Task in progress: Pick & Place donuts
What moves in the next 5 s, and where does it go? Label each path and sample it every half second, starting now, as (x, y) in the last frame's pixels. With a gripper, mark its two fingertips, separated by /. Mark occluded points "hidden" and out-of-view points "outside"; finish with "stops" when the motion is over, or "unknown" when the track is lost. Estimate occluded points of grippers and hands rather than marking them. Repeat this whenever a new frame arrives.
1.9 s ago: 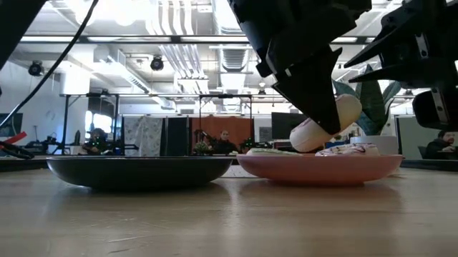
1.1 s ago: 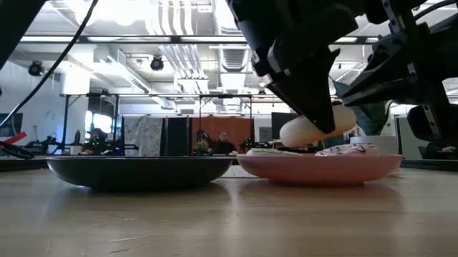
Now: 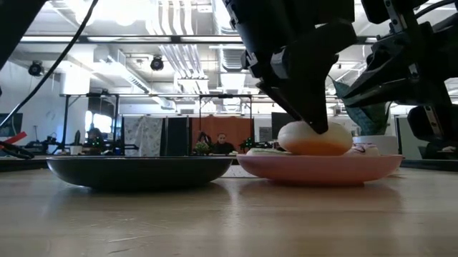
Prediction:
pink frosted donut: (315, 139) (316, 149) stops
robot's left gripper: (306, 122)/(322, 130) (299, 102)/(313, 104) (259, 43)/(271, 39) outside outside (197, 17)/outside (164, 44)/(164, 26) (131, 117)/(130, 106) (83, 134)/(85, 127) (96, 131)/(99, 120) (105, 111)/(106, 96)
robot's right gripper: (343, 102)/(345, 106) (347, 107)/(349, 111) (346, 2)/(345, 7) outside outside (342, 8)/(340, 12) (354, 50)/(353, 53) (355, 61)/(353, 65) (356, 51)/(354, 54) (359, 37)/(357, 40) (362, 29)/(360, 33)

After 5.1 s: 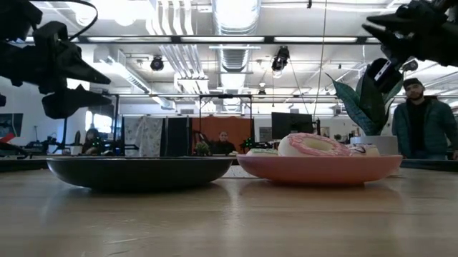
robot's left gripper: (106, 104)/(107, 89) (115, 89)/(115, 71) (120, 79)/(117, 60) stops
robot's right gripper: (364, 22)/(362, 26) outside outside outside outside outside outside (456, 7)/(449, 9) (382, 48)/(379, 49) stops

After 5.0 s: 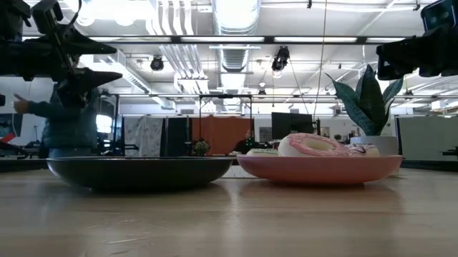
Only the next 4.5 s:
robot's left gripper: (119, 78)/(116, 58) (119, 78)/(116, 58) (119, 78)/(116, 58) (113, 71)/(100, 60) (113, 73)/(100, 59) stops

